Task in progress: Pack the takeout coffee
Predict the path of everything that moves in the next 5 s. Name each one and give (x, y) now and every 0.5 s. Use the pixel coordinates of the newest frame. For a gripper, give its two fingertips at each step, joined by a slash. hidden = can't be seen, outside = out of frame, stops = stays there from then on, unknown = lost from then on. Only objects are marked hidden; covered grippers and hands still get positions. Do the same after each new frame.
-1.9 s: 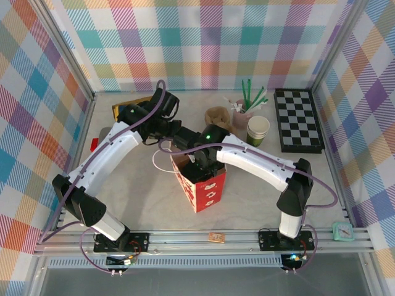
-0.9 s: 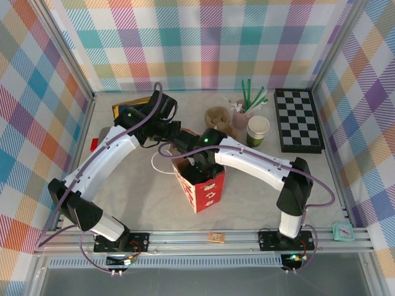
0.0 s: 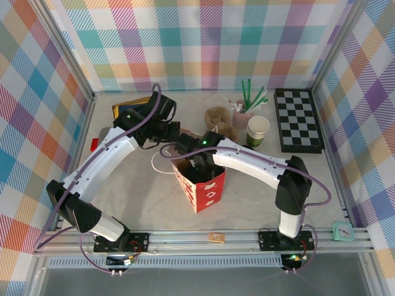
robot's right gripper: (194, 185)/(211, 175) (194, 185)/(212, 176) (195, 185)/(213, 176) (196, 185)/(213, 176) (196, 185)/(214, 176) (197, 186)/(215, 178) (199, 188)/(216, 179) stops

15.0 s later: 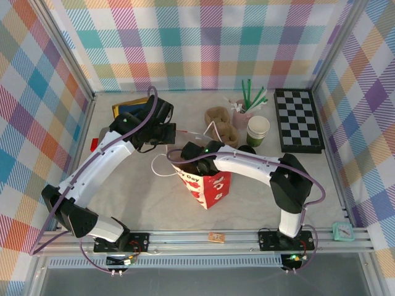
robot's left gripper: (168, 135)/(168, 135) (168, 135)/(169, 135) (168, 133)/(169, 133) (168, 132)/(169, 132) (167, 132)/(169, 132) (166, 130)/(169, 130) (164, 130)/(168, 130) (163, 129)/(169, 129) stops
robot's right gripper: (198, 190)/(218, 180) (198, 187)/(219, 178) (197, 185)/(217, 175) (197, 184)/(218, 174) (198, 183)/(219, 172) (198, 180)/(219, 170) (195, 178)/(216, 168) (194, 178)/(215, 168) (191, 177)/(212, 167) (190, 172)/(212, 162) (190, 169)/(212, 159)

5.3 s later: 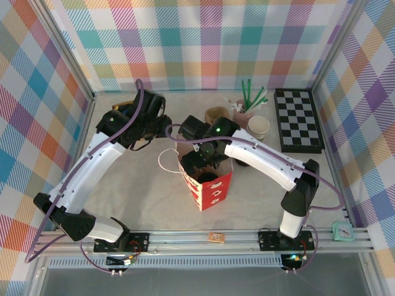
robot's left gripper: (161, 126)/(168, 126) (160, 125)/(167, 124) (159, 123)/(167, 123) (153, 122)/(163, 122) (150, 122)/(161, 121) (146, 122)/(159, 121) (143, 122)/(157, 121) (137, 127)/(151, 126) (135, 133)/(149, 132) (134, 138)/(149, 137) (131, 144)/(145, 143)
robot's right gripper: (191, 170)/(213, 159) (191, 168)/(213, 156) (190, 166)/(213, 154) (190, 166)/(213, 154) (191, 163)/(214, 151) (192, 156)/(216, 143) (196, 155)/(220, 143) (203, 157)/(226, 143) (208, 160)/(230, 146) (226, 149)/(251, 137) (234, 136)/(262, 125)

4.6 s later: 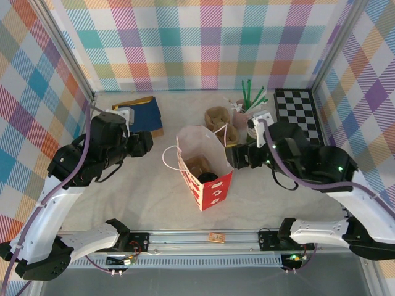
robot's left gripper: (134, 138)/(149, 137) (131, 146)/(145, 145) (129, 155)/(143, 154) (130, 160)/(143, 159) (129, 163)/(143, 162) stops
robot's right gripper: (228, 147)/(255, 135) (238, 131)/(267, 122) (247, 116)/(275, 113) (254, 109)/(279, 111) (264, 103)/(287, 109) (273, 97)/(295, 107) (272, 100)/(291, 109) (270, 101)/(284, 107) (269, 100)/(279, 105) (267, 100)/(274, 105) (265, 99)/(272, 103)

